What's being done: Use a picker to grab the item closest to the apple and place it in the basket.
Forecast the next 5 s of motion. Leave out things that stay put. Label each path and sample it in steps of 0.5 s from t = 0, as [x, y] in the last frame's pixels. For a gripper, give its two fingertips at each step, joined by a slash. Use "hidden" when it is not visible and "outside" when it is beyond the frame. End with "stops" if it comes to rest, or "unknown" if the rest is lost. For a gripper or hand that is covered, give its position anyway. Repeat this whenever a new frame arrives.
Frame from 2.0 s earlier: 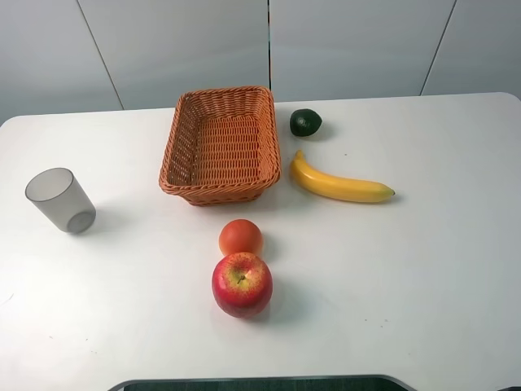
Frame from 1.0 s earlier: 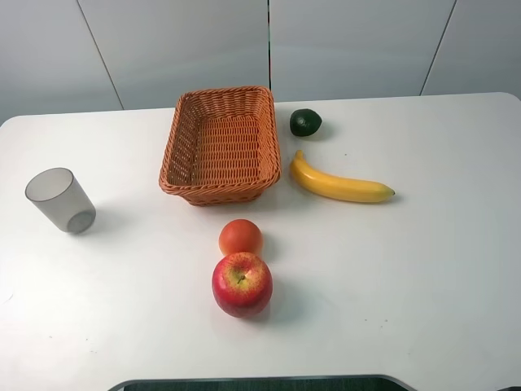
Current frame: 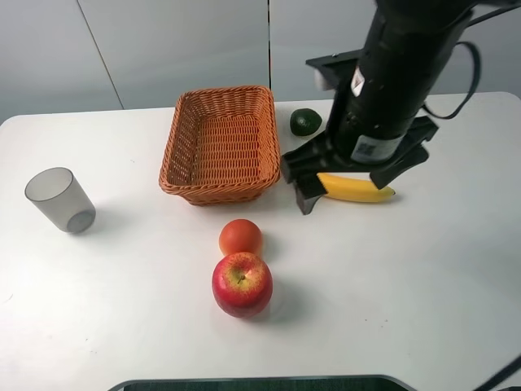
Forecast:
orange peach: [241, 239] [241, 239] [241, 239] [241, 239] [241, 239] [241, 239] [241, 239] [241, 239] [239, 235] [231, 195] [226, 161]
black robot gripper: [305, 214]/[379, 189] [225, 227]/[296, 208] [200, 239]/[269, 224] [198, 245]/[265, 231] [203, 256]/[267, 240] [210, 263]/[268, 248] [221, 257]/[260, 248] [221, 257]/[260, 248] [221, 252]/[259, 240] [210, 210]/[252, 199] [206, 175]/[247, 164]

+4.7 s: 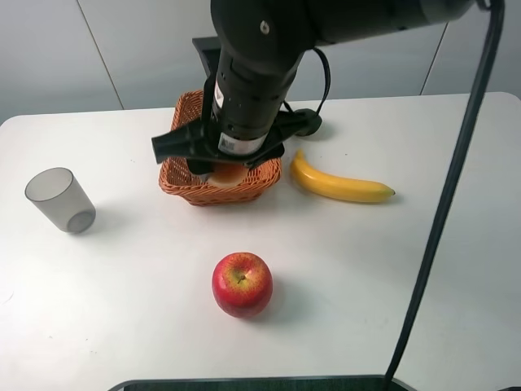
orange peach: [226, 166] [226, 157] [226, 148] [228, 151] [216, 141] [210, 119] [209, 115] stops
black robot gripper: [204, 180]/[248, 169] [207, 170]/[247, 161] [210, 161]/[245, 152] [209, 158]/[249, 146] [200, 154]/[254, 139] [241, 133]/[302, 124] [367, 130]/[443, 131] outside outside outside outside

